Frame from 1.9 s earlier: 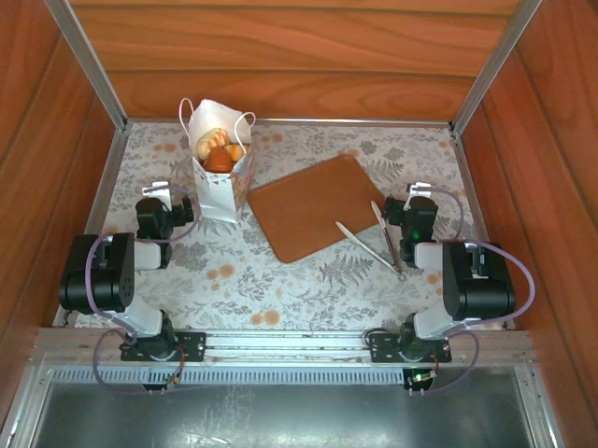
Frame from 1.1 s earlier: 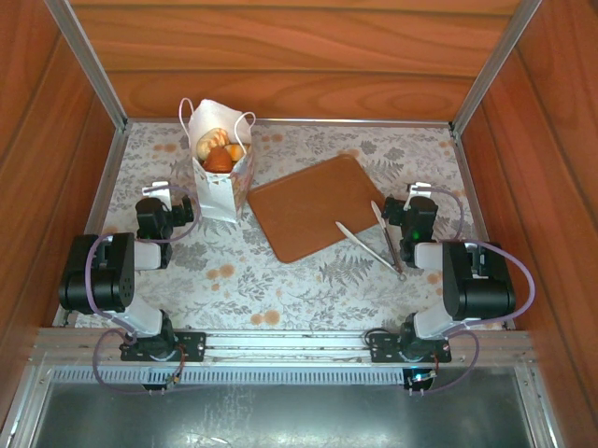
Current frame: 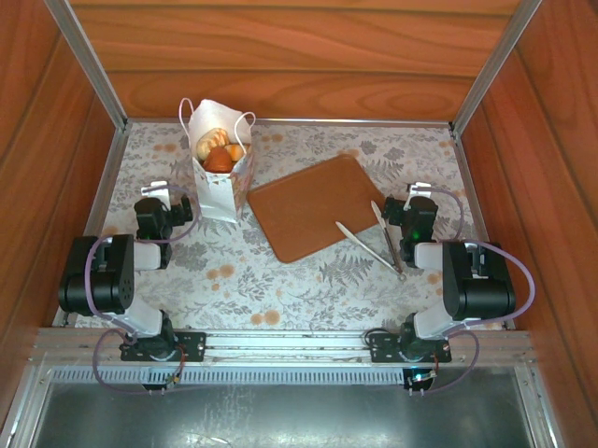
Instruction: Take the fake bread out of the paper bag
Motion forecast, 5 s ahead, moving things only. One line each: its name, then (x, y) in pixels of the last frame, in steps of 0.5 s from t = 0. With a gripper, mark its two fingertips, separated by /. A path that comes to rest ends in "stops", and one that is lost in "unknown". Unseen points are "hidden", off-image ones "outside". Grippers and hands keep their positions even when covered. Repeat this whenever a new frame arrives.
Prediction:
robot's left gripper: (153, 198)/(185, 195) (140, 194)/(174, 189) (120, 198)/(155, 185) (107, 203)/(139, 181) (109, 194)/(141, 172) (129, 174)/(160, 155) (153, 142)/(187, 131) (171, 136)/(197, 131) (179, 132)/(200, 128) (184, 133)/(197, 131) (175, 139)/(208, 136)
robot's right gripper: (391, 196)/(422, 202) (398, 190)/(430, 198) (409, 192)/(441, 204) (403, 191)/(435, 202) (396, 196)/(428, 207) (393, 201)/(425, 214) (388, 210)/(419, 223) (387, 210)/(418, 224) (386, 208)/(416, 222) stops

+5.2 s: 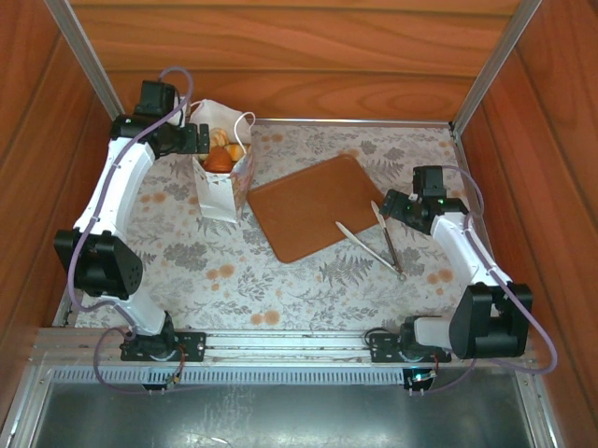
white paper bag: (222, 165) (222, 165) (216, 156) (209, 142) (204, 140) (200, 144) (201, 144) (203, 144) (205, 150) (207, 157) (209, 162)
brown tray: (318, 207) (318, 207) (318, 207) (318, 207) (318, 207) (318, 207) (318, 207) (318, 205) (321, 200) (324, 194) (325, 190)
reddish-brown bread: (218, 161) (218, 161) (213, 155) (206, 146) (202, 146) (198, 151) (200, 152) (203, 154) (205, 159) (207, 164) (209, 168)
pale twisted bread: (212, 144) (212, 144) (210, 135) (207, 122) (202, 120) (197, 124) (199, 124) (201, 125) (204, 129) (207, 134) (209, 138)
orange striped bun: (234, 154) (234, 154) (230, 150) (224, 143) (219, 144) (215, 148) (216, 149) (217, 150) (218, 154) (219, 160) (221, 164)
robot's left gripper: (174, 141)/(209, 141) (183, 144)/(202, 145) (192, 130)/(193, 130) (188, 107)/(188, 107) (187, 109)/(187, 109) (189, 117)/(189, 117) (195, 118)/(195, 118) (197, 118)/(197, 118) (202, 123)/(202, 123) (205, 134)/(205, 134) (207, 140)/(208, 140)
robot's right gripper: (385, 205)/(414, 220) (385, 205)/(415, 219) (383, 205)/(412, 219) (354, 217)/(384, 224) (330, 235)/(357, 236) (327, 249)/(343, 249) (313, 272)/(325, 271) (300, 260)/(310, 260) (293, 237)/(303, 237) (290, 230)/(305, 230) (349, 242)/(382, 248)

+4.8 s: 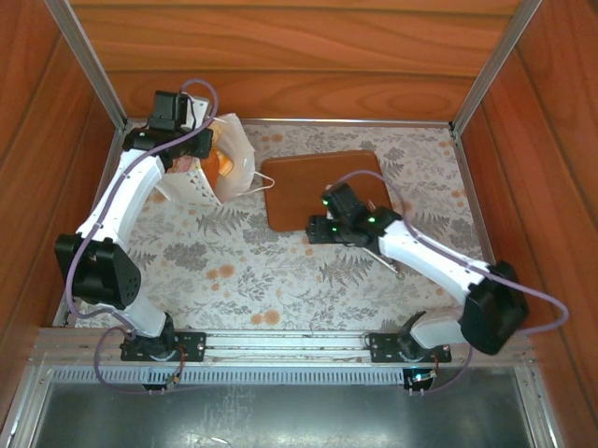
white paper bag: (207, 161) (210, 163) (212, 165) (217, 169) (221, 171) stops
metal tongs with white tips: (375, 242) (375, 242) (375, 242) (368, 242) (364, 243) (364, 243) (363, 237) (361, 231) stops
reddish-brown bread: (207, 167) (210, 168) (212, 170) (217, 173) (220, 175) stops
pale twisted bread: (208, 137) (211, 139) (213, 141) (218, 144) (221, 147) stops
orange striped bun: (220, 163) (222, 165) (224, 166) (228, 168) (231, 170) stops
robot's left gripper: (205, 137)/(205, 137) (210, 141)/(211, 141) (211, 141)/(211, 141) (219, 147)/(219, 148) stops
robot's right gripper: (308, 230)/(333, 230) (367, 247)/(399, 257) (375, 237)/(400, 255) (368, 238)/(392, 256) (360, 243)/(386, 259) (368, 242)/(386, 250) (372, 241)/(378, 244) (369, 236)/(374, 238) (358, 231)/(382, 237) (346, 245)/(376, 252) (345, 241)/(374, 246)

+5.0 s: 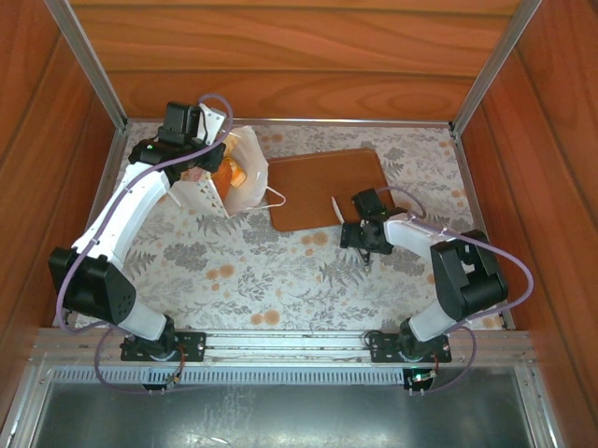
white paper bag: (221, 174) (221, 175) (221, 175) (221, 175) (222, 178) (233, 181) (238, 183) stops
metal tongs with white tips: (361, 230) (355, 226) (352, 222) (351, 221) (349, 225) (348, 215) (327, 204) (306, 211) (285, 217) (275, 215) (269, 211)
reddish-brown bread: (219, 178) (219, 179) (219, 181) (219, 181) (221, 183) (232, 185) stops
pale twisted bread: (223, 148) (224, 148) (225, 149) (225, 149) (228, 152) (240, 154) (249, 155) stops
orange striped bun: (233, 174) (233, 175) (234, 175) (234, 175) (235, 178) (245, 179) stops
robot's left gripper: (218, 148)/(218, 148) (218, 149)/(218, 149) (217, 149)/(217, 149) (217, 149)/(217, 149) (219, 153)/(219, 153) (231, 154)/(231, 154) stops
robot's right gripper: (345, 241)/(374, 246) (341, 241)/(363, 243) (336, 234)/(361, 238) (344, 230)/(352, 231) (344, 236)/(350, 237) (341, 228)/(347, 229) (322, 221)/(326, 221) (300, 231)/(303, 231) (283, 231)/(290, 231) (275, 226)/(284, 228) (270, 221)/(280, 224)

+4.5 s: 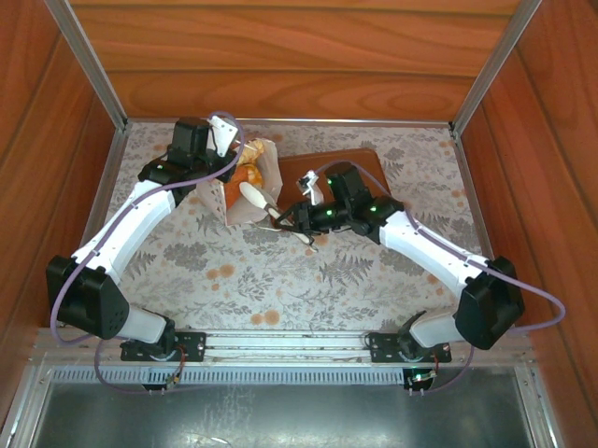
metal tongs with white tips: (275, 215) (269, 211) (264, 207) (259, 203) (276, 203) (294, 202) (311, 201) (347, 192) (325, 197) (317, 192) (312, 189)
reddish-brown bread: (235, 186) (235, 186) (235, 186) (235, 186) (249, 180) (263, 174) (278, 168) (320, 157) (298, 180) (290, 181) (285, 182)
robot's right gripper: (275, 226)/(284, 228) (270, 221)/(280, 224) (264, 215)/(274, 220) (259, 213)/(268, 218) (262, 214)/(267, 217) (277, 217)/(282, 219) (309, 210)/(314, 212) (341, 201)/(346, 204) (323, 203)/(327, 207) (312, 194)/(317, 200) (308, 193)/(315, 202)

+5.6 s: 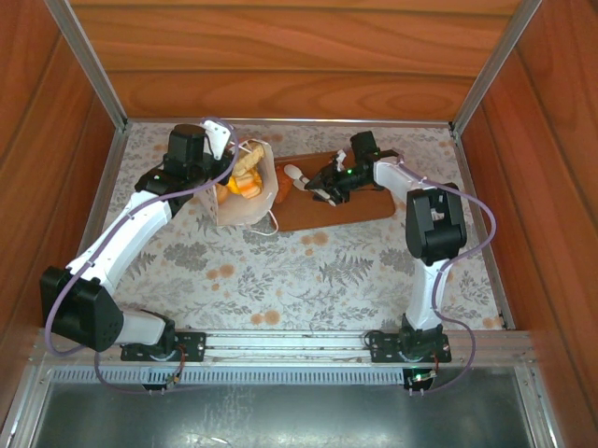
metal tongs with white tips: (309, 186) (313, 191) (318, 197) (308, 205) (287, 207) (275, 196) (266, 187) (263, 185) (263, 185) (266, 189) (268, 184)
robot's right gripper: (305, 188)/(313, 198) (309, 194)/(316, 203) (319, 204)/(325, 212) (306, 220)/(314, 224) (279, 214)/(288, 219) (268, 198)/(278, 205) (261, 195)/(273, 203) (257, 189)/(269, 197) (258, 191)/(270, 199) (264, 196)/(275, 204) (265, 191)/(276, 200)

